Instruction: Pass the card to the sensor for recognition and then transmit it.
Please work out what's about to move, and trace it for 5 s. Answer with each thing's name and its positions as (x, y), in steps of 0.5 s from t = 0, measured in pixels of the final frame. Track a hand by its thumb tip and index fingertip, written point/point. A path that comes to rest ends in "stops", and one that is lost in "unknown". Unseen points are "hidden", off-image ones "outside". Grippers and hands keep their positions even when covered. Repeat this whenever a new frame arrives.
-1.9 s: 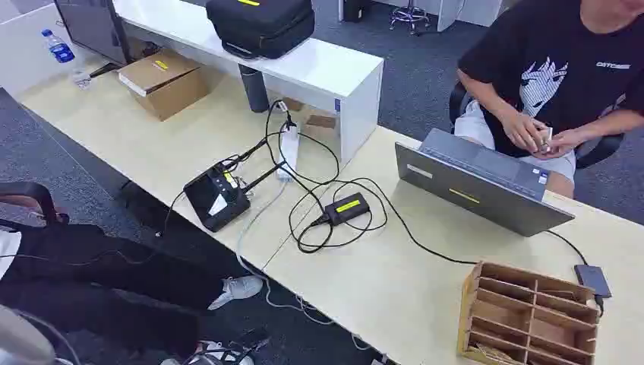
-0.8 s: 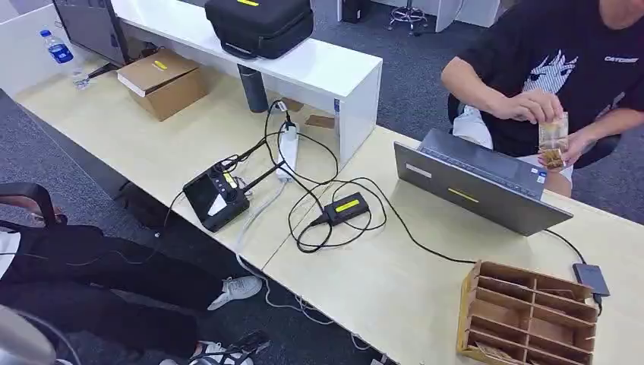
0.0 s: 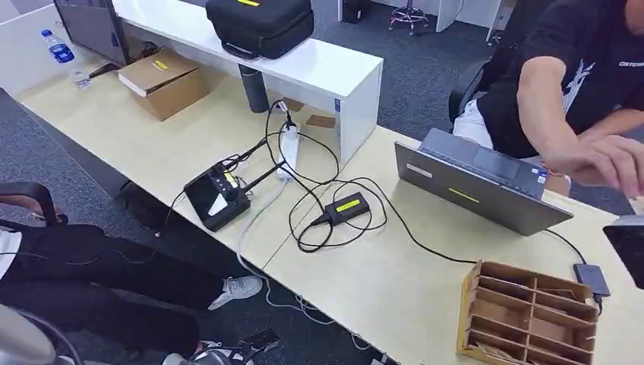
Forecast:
tan printed card: (639, 205) (635, 176) (619, 212) (638, 276) hidden hidden hidden hidden hidden hidden hidden
small pack of cards: hidden hidden (548, 152) (523, 148) (521, 150) (524, 151) (527, 151) (575, 171) (590, 182) (589, 186) (585, 184)
human hand on the left: (626, 188)/(640, 194) (621, 169)/(638, 168) (549, 138)/(560, 139) (520, 146)/(529, 146) (517, 150)/(525, 150) (518, 150)/(526, 154) (520, 149)/(528, 151) (530, 138)/(536, 148) (541, 136)/(547, 147) stops
human hand on the right: outside outside (557, 146)/(537, 159) (532, 147)/(526, 159) (530, 151)/(526, 162) (531, 153)/(528, 163) (534, 153)/(531, 164) (590, 175)/(572, 185) (600, 181)/(586, 195) stops
five-fingered robot hand: (642, 211)/(642, 206) (641, 190)/(642, 184) (635, 223)/(642, 216) outside outside outside outside outside outside outside outside

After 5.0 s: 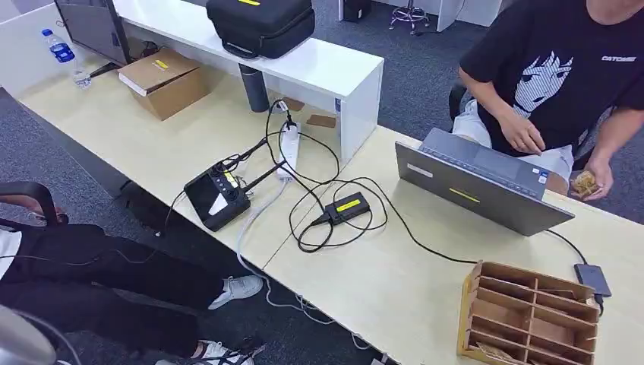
small pack of cards: (585, 184) (587, 184) (588, 185) (590, 184) (588, 179) (583, 172) (577, 175) (571, 177) (566, 179) (576, 175) (595, 187)
human hand on the left: (536, 137)/(543, 148) (541, 137)/(548, 147) (585, 165)/(602, 170) (617, 186)/(639, 185) (601, 189)/(611, 192) (569, 192)/(562, 204) (569, 186)/(572, 194) (569, 181)/(582, 184) (576, 242)/(610, 255) (597, 245)/(630, 263) (593, 193)/(614, 197)
human hand on the right: (599, 185)/(585, 199) (602, 184)/(586, 198) (602, 185)/(585, 197) (604, 184)/(586, 197) (604, 179)/(585, 190) (600, 173)/(582, 177) (592, 175)/(575, 182) (585, 176)/(568, 186) (584, 177)/(564, 188) (596, 178)/(568, 189) (609, 182)/(586, 196)
five-fingered robot hand: outside outside outside outside outside (636, 127)/(642, 115) (607, 217)/(638, 186) (579, 307)/(632, 258) (578, 363)/(623, 299) outside outside

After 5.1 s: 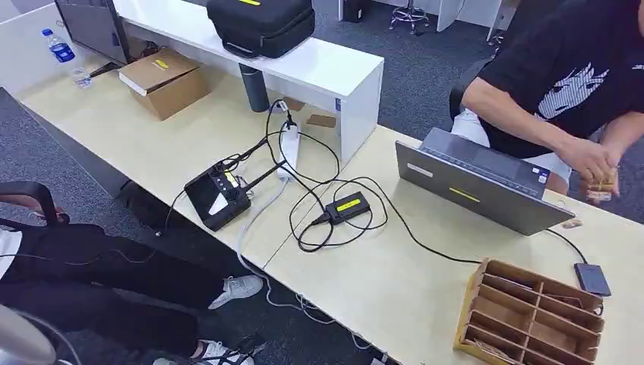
tan printed card: (602, 181) (598, 285) (576, 305) (572, 309) (572, 310) (572, 310) (572, 310) (574, 324) (572, 319) (597, 308) (635, 238)
small pack of cards: (599, 191) hidden hidden (586, 179) (540, 153) (531, 152) (531, 152) (531, 152) (531, 152) (534, 153) (536, 154)
wooden compartment organizer: (530, 322) (530, 322) (530, 322) (530, 322) (530, 322) (530, 322) (530, 322) (532, 337) (529, 331) (527, 314) (527, 314)
human hand on the left: (592, 179)/(609, 179) (576, 274)/(591, 283) (568, 251)/(583, 257) (597, 158)/(619, 160) (543, 128)/(542, 143) (537, 136)/(536, 149) (538, 135)/(537, 148) (538, 136)/(537, 149) (538, 136)/(537, 148) (541, 134)/(541, 149) (582, 132)/(600, 120)
human hand on the right: (612, 182)/(591, 198) (607, 175)/(588, 190) outside (602, 181)/(578, 195) (546, 151)/(527, 156) (538, 150)/(523, 157) (538, 149)/(522, 156) (538, 150)/(522, 156) (538, 149)/(522, 156) (542, 150)/(525, 157) (544, 155)/(528, 159)
five-fingered robot hand: outside (606, 363)/(626, 343) (578, 361)/(597, 343) (564, 351)/(575, 341) (552, 348)/(562, 343) (552, 345)/(563, 343) (556, 348)/(567, 346) outside outside (598, 312)/(606, 302) (642, 256)/(642, 248)

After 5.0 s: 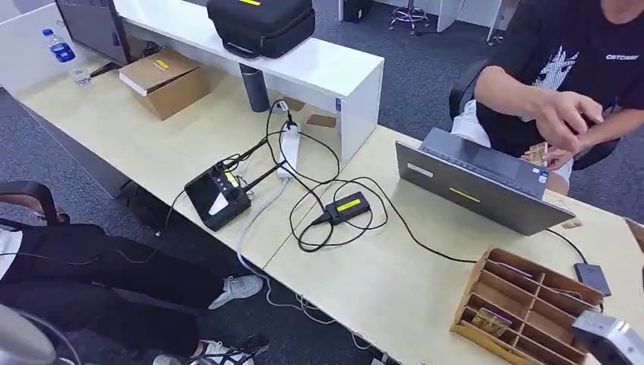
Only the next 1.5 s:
tan printed card: (635, 238) (640, 152) (636, 150) (593, 184)
human hand on the left: (582, 132)/(600, 120) (624, 167)/(642, 167) (626, 159)/(634, 142) (576, 179)/(590, 182)
five-fingered robot hand: (642, 256)/(642, 248) (642, 166)/(642, 158) (642, 155)/(642, 147) (642, 175)/(642, 167)

